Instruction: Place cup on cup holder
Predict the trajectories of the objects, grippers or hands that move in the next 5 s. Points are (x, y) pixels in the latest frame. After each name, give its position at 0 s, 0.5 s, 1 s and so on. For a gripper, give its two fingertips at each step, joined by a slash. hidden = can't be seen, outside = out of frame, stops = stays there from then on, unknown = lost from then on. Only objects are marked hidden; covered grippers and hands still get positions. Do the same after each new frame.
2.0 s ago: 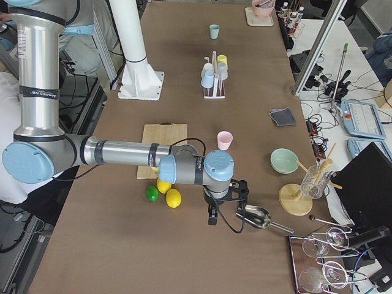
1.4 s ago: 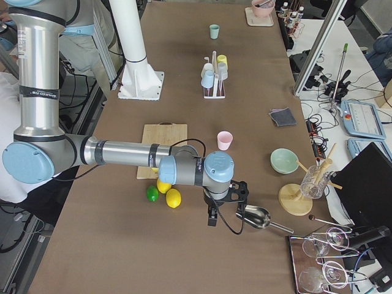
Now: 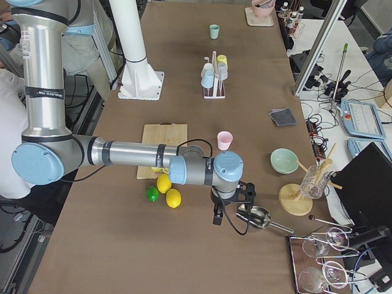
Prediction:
robot's left gripper: outside/(216, 0) outside outside outside/(225, 0) (232, 1)/(231, 7) (236, 5)/(235, 12) (235, 14)/(233, 20) (229, 24)/(227, 29) (224, 30)/(221, 36) (219, 31)/(216, 37) (217, 32)/(214, 37)
robot's right gripper: (220, 198)/(217, 219) (227, 181)/(228, 202) (231, 163)/(235, 181) (238, 144)/(247, 159) (242, 133)/(253, 145) (247, 124)/(259, 134) (245, 117)/(257, 126) (237, 117)/(251, 125) (229, 120)/(243, 127) (223, 126)/(237, 133) (220, 128)/(234, 135)

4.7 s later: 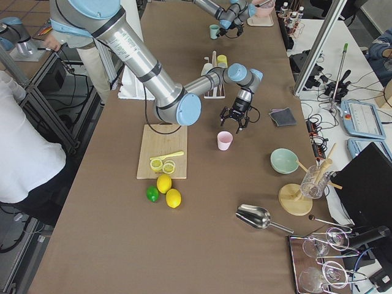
mint green cup: (214, 31) (214, 31) (214, 31) (214, 31) (214, 31) (214, 31) (213, 32) (214, 27) (217, 19) (221, 6) (225, 1)
robot's left gripper: (218, 31)/(216, 37) (217, 32)/(214, 38) (216, 32)/(213, 38) (215, 33)/(212, 39) (215, 33)/(211, 39) (214, 33)/(211, 38) (213, 33)/(211, 37) (213, 30)/(211, 33) (217, 21)/(215, 24) (222, 7)/(219, 11) (227, 0)/(224, 6)
robot's right gripper: (221, 127)/(235, 134) (219, 129)/(234, 136) (217, 134)/(232, 140) (214, 139)/(229, 145) (214, 142)/(229, 148) (214, 144)/(229, 150) stops

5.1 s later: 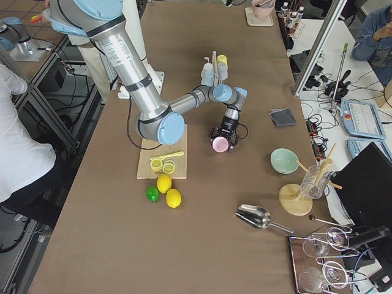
pink cup: (221, 144) (225, 141) (229, 138) (233, 134) (237, 122) (243, 116) (251, 117) (260, 118) (266, 114) (267, 101) (268, 87)
mint green cup: (225, 0) (231, 6) (238, 11) (244, 17) (246, 22) (242, 27) (231, 30) (220, 33) (212, 37) (210, 40) (207, 44)
robot's left gripper: (228, 0)/(226, 6) (231, 6)/(229, 13) (238, 9)/(237, 16) (247, 14)/(245, 21) (251, 17)/(249, 23) (248, 25)/(244, 32) (235, 27)/(231, 32) (222, 30)/(217, 35) (215, 34)/(209, 39) (212, 37)/(206, 42) (212, 41)/(206, 47)
robot's right gripper: (212, 147)/(227, 152) (213, 148)/(225, 152) (220, 144)/(231, 148) (227, 137)/(239, 143) (232, 124)/(245, 129) (235, 111)/(248, 116) (240, 108)/(253, 110) (249, 112)/(262, 112) (263, 118)/(277, 117) (272, 106)/(286, 107) (271, 82)/(283, 85)

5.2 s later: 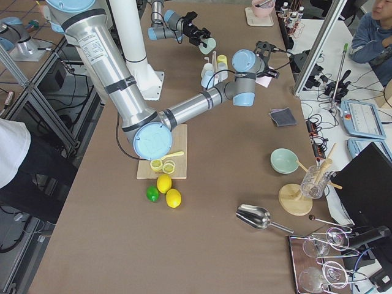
pink cup: (265, 78) (253, 76) (241, 73) (232, 72) (228, 72) (226, 73) (225, 74) (225, 76) stops
mint green cup: (207, 46) (207, 47) (208, 49) (208, 50) (208, 50) (208, 52) (208, 53) (208, 55) (207, 56) (206, 56) (206, 62)
robot's left gripper: (212, 42)/(206, 48) (212, 45)/(206, 51) (213, 46)/(207, 51) (213, 46)/(207, 52) (213, 46)/(207, 52) (213, 47)/(207, 53) (213, 50)/(208, 56) (213, 52)/(207, 57) (212, 52)/(206, 58) (211, 53)/(205, 59) (211, 51)/(203, 58)
robot's right gripper: (262, 71)/(274, 75) (244, 57)/(256, 62) (236, 47)/(249, 50) (227, 45)/(239, 48) (226, 52)/(238, 53) (226, 54)/(237, 54) (225, 57)/(236, 57) (225, 59)/(236, 59) stops

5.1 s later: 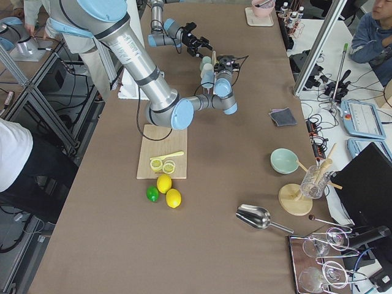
robot's left gripper: (211, 50)/(203, 58) (213, 45)/(204, 53) (222, 23)/(214, 30) (236, 6)/(229, 15) outside/(244, 7) (249, 2)/(244, 13) (238, 4)/(234, 13) (223, 6)/(222, 12) (216, 6)/(216, 12) (214, 2)/(216, 7) outside/(217, 3)
robot's right gripper: (223, 61)/(234, 61) (221, 61)/(235, 62) (221, 61)/(236, 62) (228, 63)/(243, 65) (240, 69)/(255, 73) (253, 84)/(267, 93) (267, 105)/(276, 119) (250, 130)/(255, 146) (215, 152)/(218, 169) (198, 179)/(200, 199) (190, 197)/(190, 219)

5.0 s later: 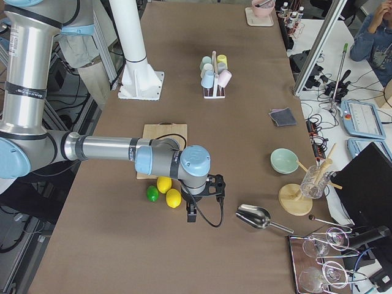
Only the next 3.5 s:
robot's right gripper: (191, 195)/(191, 218) (187, 211)/(184, 235) (182, 214)/(178, 239) (188, 207)/(188, 231) (197, 196)/(197, 218) stops

